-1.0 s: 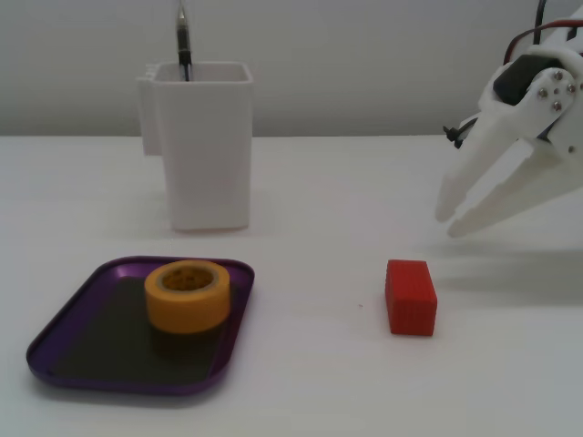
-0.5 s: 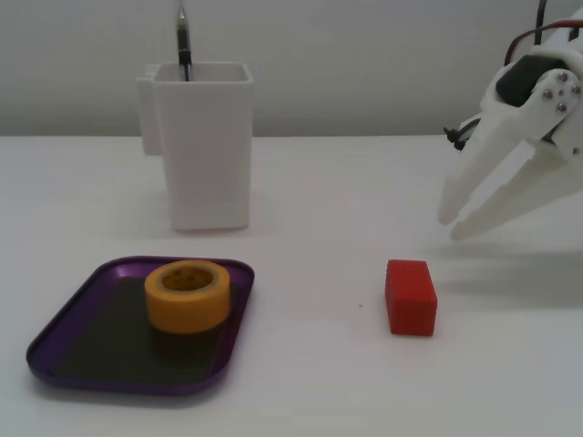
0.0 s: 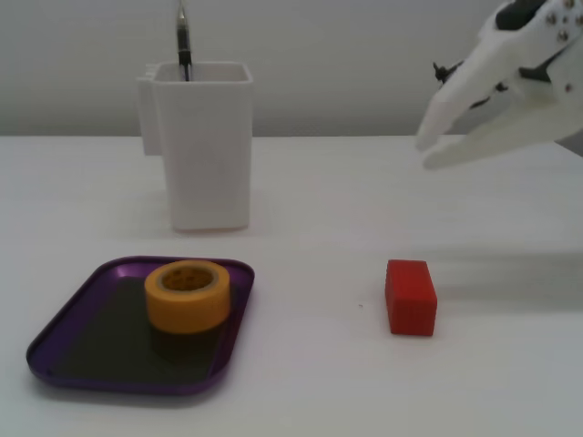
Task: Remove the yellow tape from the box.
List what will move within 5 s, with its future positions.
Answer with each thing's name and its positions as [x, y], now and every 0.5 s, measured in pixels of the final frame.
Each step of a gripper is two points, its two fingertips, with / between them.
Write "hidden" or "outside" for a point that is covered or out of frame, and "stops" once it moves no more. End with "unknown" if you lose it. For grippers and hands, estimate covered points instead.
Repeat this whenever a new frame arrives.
yellow tape roll: [188, 296] [188, 296] [188, 296] [187, 287] [188, 237] [230, 96] [364, 198] [402, 239] [396, 247] stops
white robot gripper: [420, 148]/[424, 165] [274, 192]/[322, 208] [194, 262]/[249, 268] [193, 273]/[233, 279] [212, 229]/[235, 241] [253, 90]/[276, 115] [380, 192]/[400, 208] [410, 231]/[438, 244] [375, 193]/[432, 222] [371, 78]/[415, 153] [395, 173]/[437, 219]

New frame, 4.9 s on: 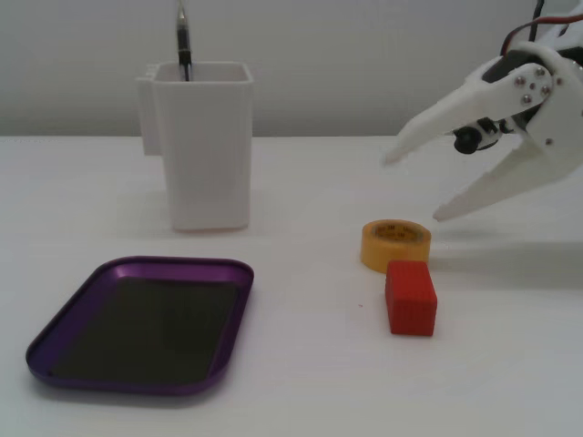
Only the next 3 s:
white robot gripper: [384, 163]/[435, 217] [438, 214]/[447, 227] stops

